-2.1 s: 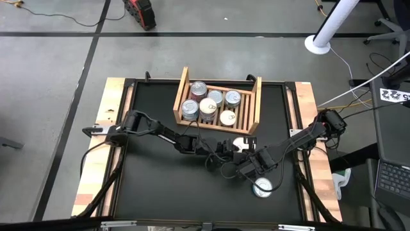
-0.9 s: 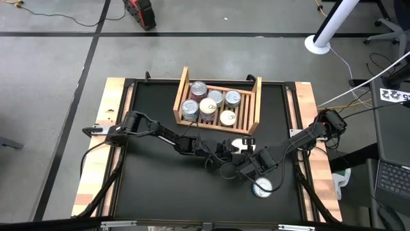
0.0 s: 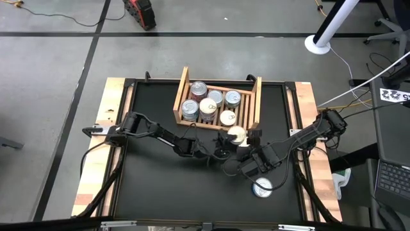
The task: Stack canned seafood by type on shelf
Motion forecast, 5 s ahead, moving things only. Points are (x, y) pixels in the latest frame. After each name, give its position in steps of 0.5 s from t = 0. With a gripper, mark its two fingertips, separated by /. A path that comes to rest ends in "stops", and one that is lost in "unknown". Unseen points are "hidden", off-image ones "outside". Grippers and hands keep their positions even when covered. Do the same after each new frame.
gold-lidded can: (236, 135) (234, 123) (232, 121) (230, 119) (227, 117) stops
left gripper: (234, 130)/(235, 144) (233, 116)/(233, 132) (231, 114)/(231, 130) (230, 112)/(229, 128) (228, 110)/(227, 126) (228, 108)/(227, 124) (227, 108)/(226, 126) (226, 108)/(226, 129) (233, 133)/(228, 153) stops

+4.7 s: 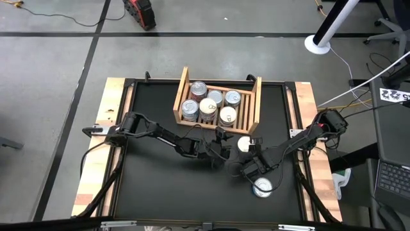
gold-lidded can: (245, 144) (244, 143) (244, 142) (241, 141) (237, 140) (235, 140) (233, 141) (232, 143) (232, 144) (232, 136) (231, 119)
left gripper: (233, 136)/(227, 155) (233, 136)/(227, 155) (234, 137)/(228, 156) (234, 140)/(229, 158) (234, 141)/(229, 159) (233, 141)/(228, 158) (233, 140)/(229, 157) (233, 139)/(229, 155) (231, 138)/(230, 152) (230, 130)/(230, 146) (230, 113)/(230, 128)
right gripper: (243, 138)/(243, 153) (243, 137)/(242, 152) (243, 135)/(242, 150) (240, 135)/(239, 149) (235, 134)/(236, 148) (234, 134)/(235, 148) (233, 134)/(234, 149) (233, 135)/(234, 152) (235, 135)/(236, 153) (242, 136)/(243, 154) (241, 139)/(245, 155)

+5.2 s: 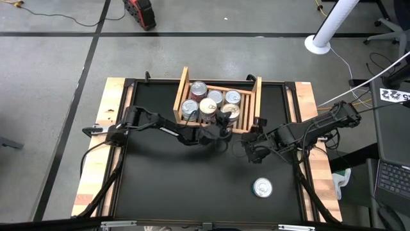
left gripper: (229, 107)/(229, 123) (229, 108)/(228, 123) (229, 107)/(228, 123) (229, 107)/(228, 123) (228, 108)/(228, 123) (227, 108)/(227, 124) (226, 110)/(226, 126) (224, 112)/(226, 128) (223, 114)/(225, 130) (221, 119)/(224, 134) (218, 120)/(219, 135)
right gripper: (241, 141)/(245, 155) (241, 141)/(245, 155) (238, 134)/(242, 149) (235, 127)/(237, 143) (225, 115)/(226, 131) (221, 111)/(223, 127) (220, 112)/(222, 126) (219, 113)/(222, 126) (219, 113)/(221, 125) (221, 110)/(223, 124) (229, 124)/(231, 138)

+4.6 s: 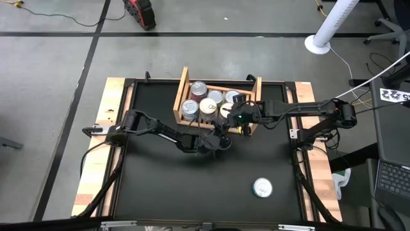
silver can: (262, 187) (262, 187) (262, 187) (262, 187) (262, 187) (262, 187) (261, 187) (253, 178) (245, 166) (237, 155) (234, 148)
left gripper: (221, 120)/(224, 135) (217, 120)/(218, 135) (214, 119)/(212, 136) (213, 124)/(211, 138) (214, 127)/(211, 140) (214, 127)/(211, 141) (214, 127)/(211, 141) (214, 127)/(211, 141) (214, 127)/(211, 141) (214, 129)/(211, 144) (214, 136)/(211, 153)
right gripper: (222, 109)/(224, 123) (230, 127)/(233, 141) (239, 145)/(243, 160) (253, 169)/(258, 183) (261, 179)/(265, 195) (262, 178)/(264, 196) (262, 179)/(261, 196) (255, 170)/(253, 187) (246, 157)/(247, 174) (237, 147)/(239, 163) (233, 140)/(234, 156)

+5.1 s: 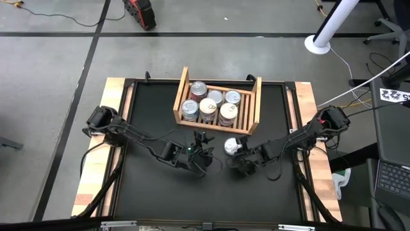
silver can: (233, 147) (225, 146) (217, 146) (214, 146) (212, 147) (207, 141) (198, 123) (191, 108) stops
left gripper: (215, 137)/(211, 155) (214, 141)/(209, 158) (213, 144)/(208, 161) (212, 143)/(208, 160) (211, 141)/(208, 158) (207, 133)/(205, 150) (199, 116)/(197, 132) (193, 100)/(192, 117) stops
right gripper: (233, 139)/(233, 155) (224, 139)/(226, 155) (216, 138)/(218, 154) (213, 138)/(216, 155) (212, 138)/(216, 156) (218, 136)/(222, 153) (235, 130)/(238, 143) (251, 123)/(254, 132) (254, 124)/(256, 133) (256, 130)/(256, 137) (259, 131)/(259, 137)

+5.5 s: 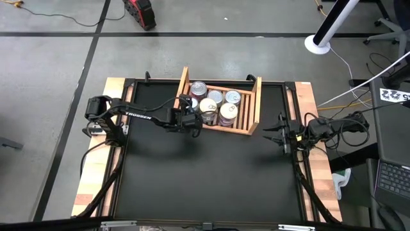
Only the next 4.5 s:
left gripper: (192, 98)/(190, 117) (193, 96)/(190, 118) (178, 100)/(179, 118) (164, 104)/(168, 117) (159, 111)/(161, 124) (158, 115)/(159, 128) (159, 117)/(160, 130) (158, 112)/(162, 125) stops

